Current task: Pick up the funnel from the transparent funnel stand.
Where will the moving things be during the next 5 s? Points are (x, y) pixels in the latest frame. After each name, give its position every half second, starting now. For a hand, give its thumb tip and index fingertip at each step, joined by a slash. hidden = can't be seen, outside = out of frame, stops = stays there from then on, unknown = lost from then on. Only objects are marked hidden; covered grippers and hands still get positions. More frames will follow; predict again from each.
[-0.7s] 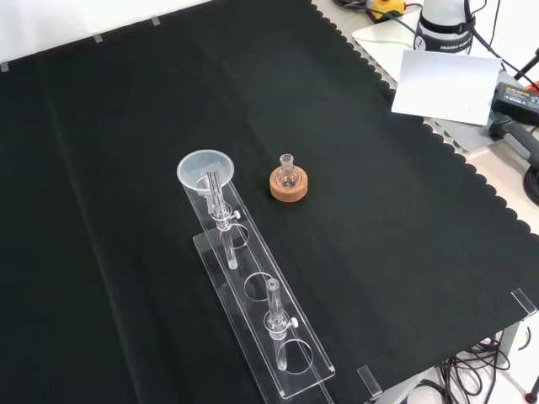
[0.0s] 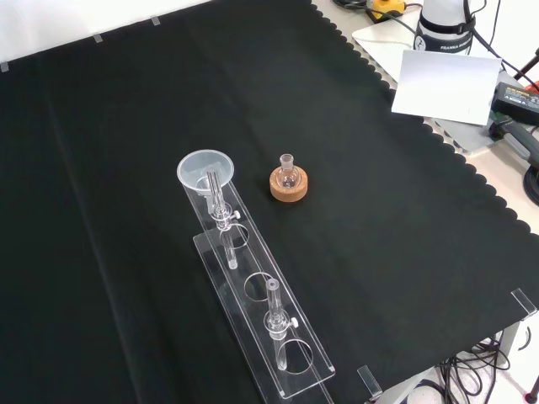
five-fingered robot hand: outside outside outside outside outside (234, 99)/(154, 89) (247, 132)/(166, 130) (248, 151)/(167, 156) (249, 166)/(166, 172) (250, 177)/(165, 185) (246, 178)/(163, 184)

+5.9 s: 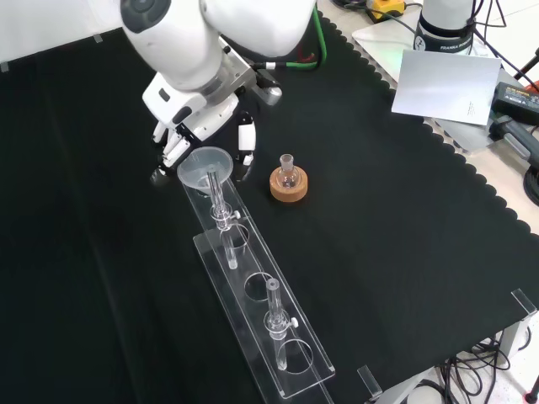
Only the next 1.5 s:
translucent plastic funnel: (205, 171) (207, 139) (209, 108) (211, 89)
five-fingered robot hand: (239, 179)/(158, 182) (240, 152)/(160, 146) (240, 126)/(162, 110) (241, 109)/(163, 88)

